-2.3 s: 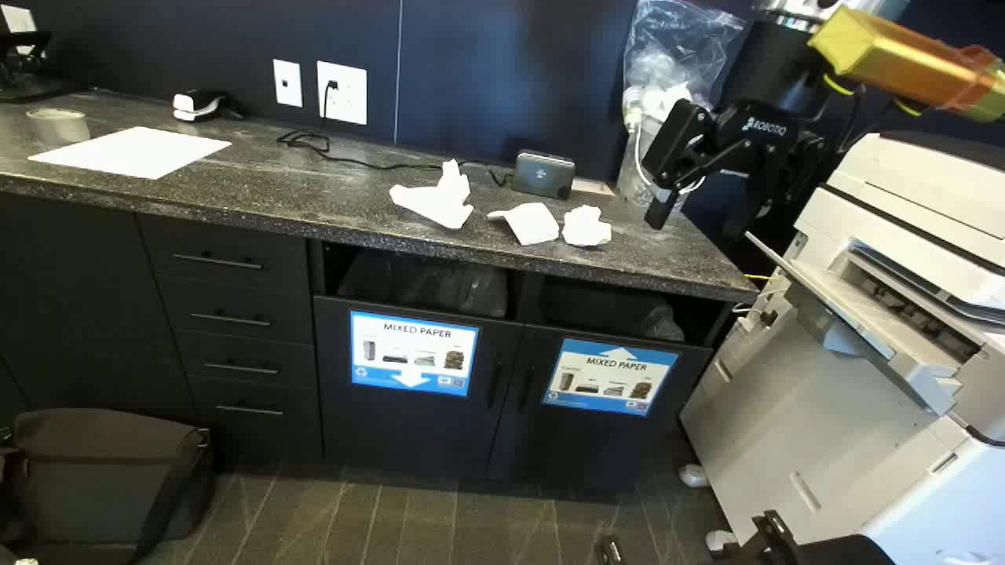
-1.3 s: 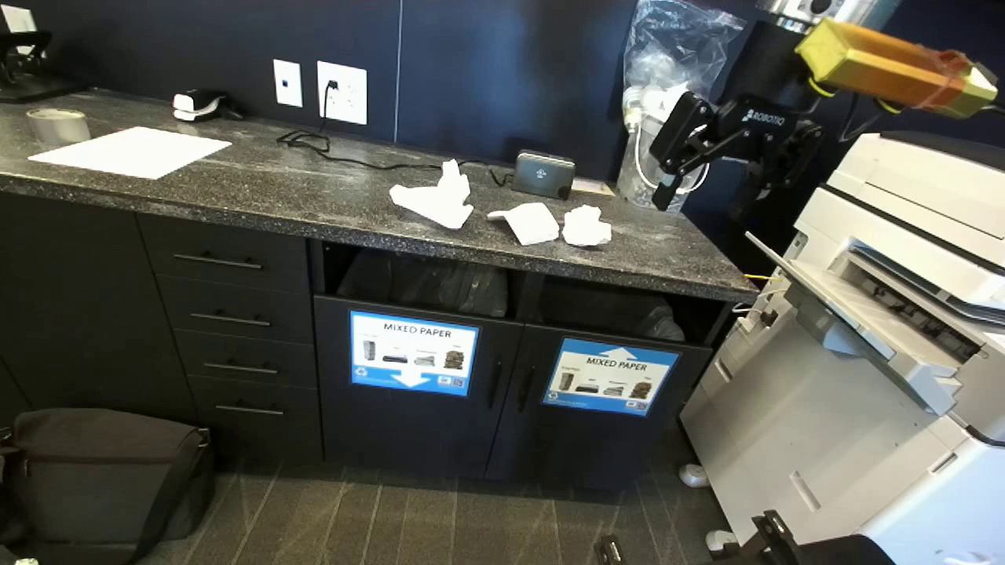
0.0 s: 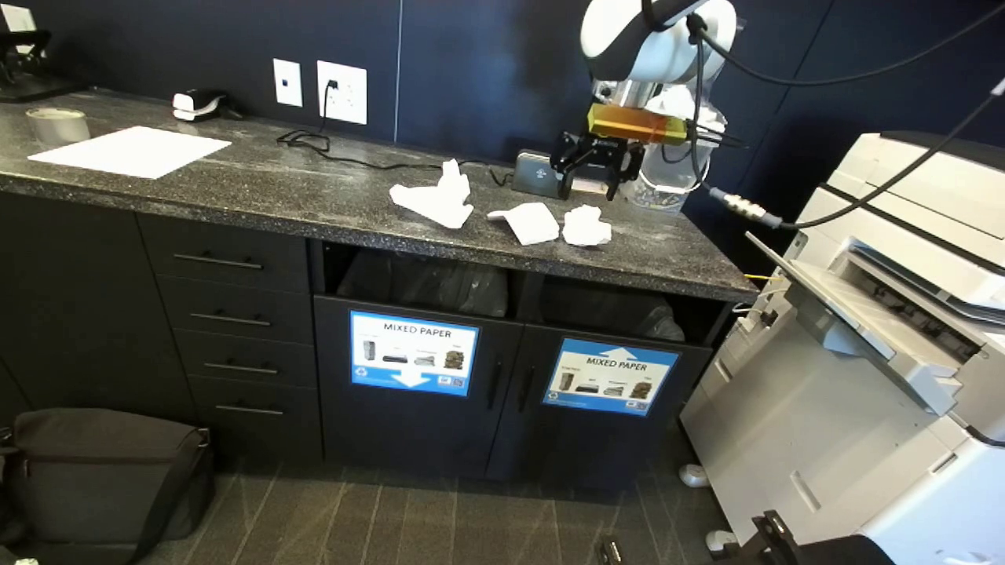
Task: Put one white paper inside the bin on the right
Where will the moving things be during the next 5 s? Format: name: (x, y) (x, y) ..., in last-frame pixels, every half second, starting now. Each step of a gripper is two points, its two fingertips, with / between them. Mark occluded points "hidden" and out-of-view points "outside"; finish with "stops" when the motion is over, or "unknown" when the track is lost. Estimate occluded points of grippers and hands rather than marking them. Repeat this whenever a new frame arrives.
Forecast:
crumpled white paper: (586, 226) (586, 226) (587, 226) (589, 226) (590, 226) (592, 226) (593, 226) (591, 227) (594, 235) (594, 252) (595, 291)
gripper: (608, 196)/(563, 191) (616, 206)/(574, 202) (609, 218)/(569, 215) (611, 226)/(571, 223) (613, 225)/(574, 223) (613, 226)/(575, 223) (603, 230)/(587, 229) (601, 232)/(596, 231) (604, 239)/(599, 239) (603, 255)/(598, 255) (601, 294)/(596, 294)

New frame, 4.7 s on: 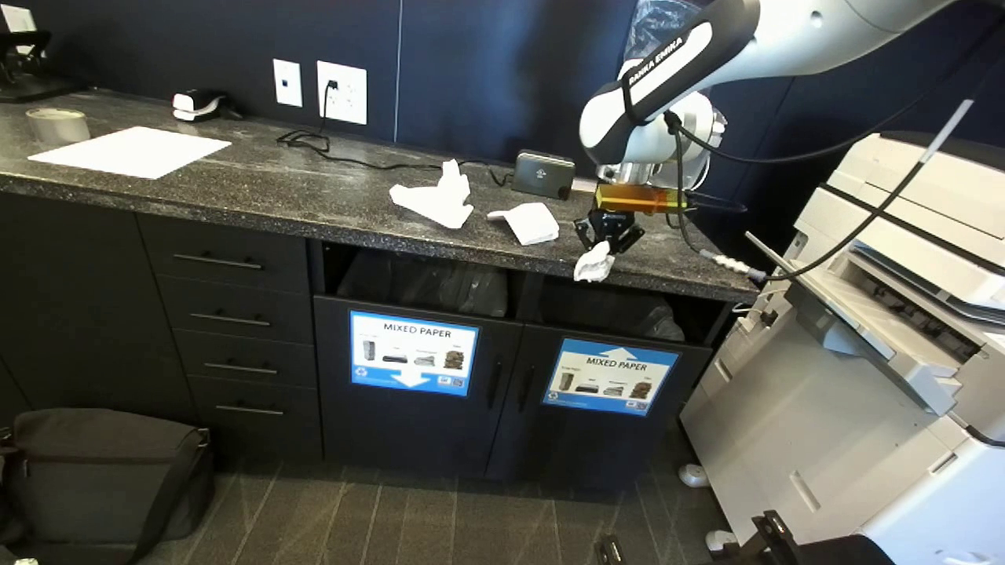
crumpled white paper: (594, 262) (596, 317) (608, 384) (628, 406) (625, 386) hidden hidden hidden (612, 312) stops
gripper: (602, 269)/(597, 269) (602, 319)/(596, 319) (613, 394)/(607, 393) (638, 395)/(632, 394) (630, 375)/(624, 374) (622, 369)/(617, 368) (623, 349)/(618, 348) (619, 327)/(614, 326) (619, 303)/(615, 302) stops

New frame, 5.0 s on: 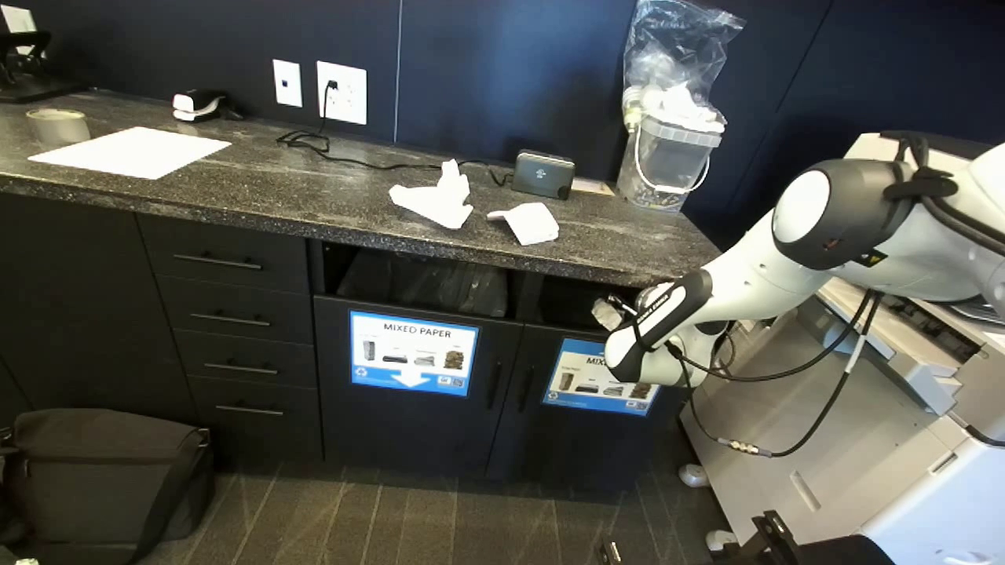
gripper: (616, 304)/(612, 302) (614, 306)/(610, 305) (617, 320)/(597, 313) (624, 323)/(594, 312) (630, 322)/(598, 311) (633, 328)/(598, 317) (636, 321)/(599, 311) (637, 324)/(598, 317) (627, 342)/(585, 340) (628, 351)/(583, 352) (630, 332)/(581, 336)

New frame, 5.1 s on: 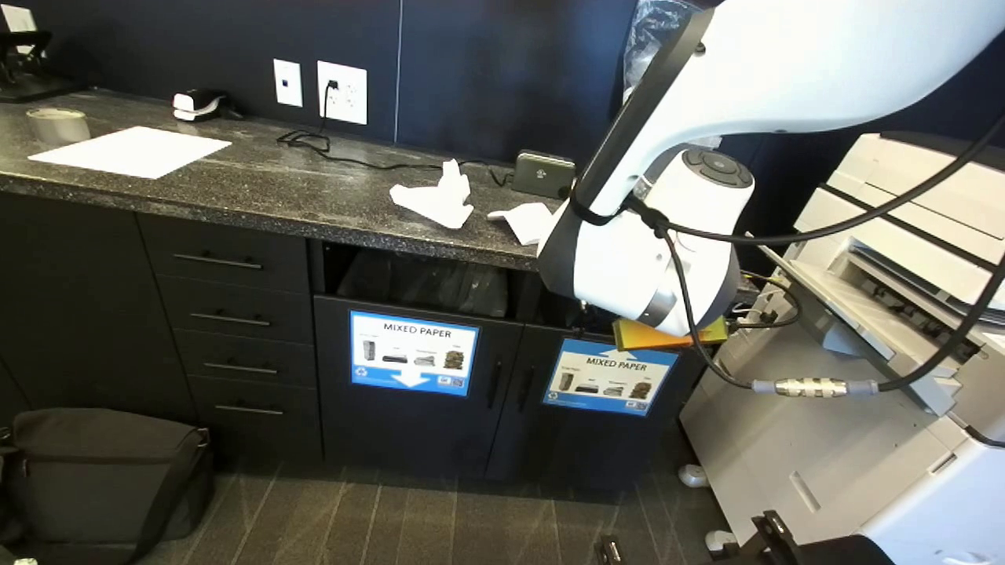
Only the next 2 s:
gripper: (626, 327)/(578, 333) (626, 335)/(577, 345) (653, 318)/(605, 332) (712, 286)/(664, 300) (780, 275)/(729, 289)

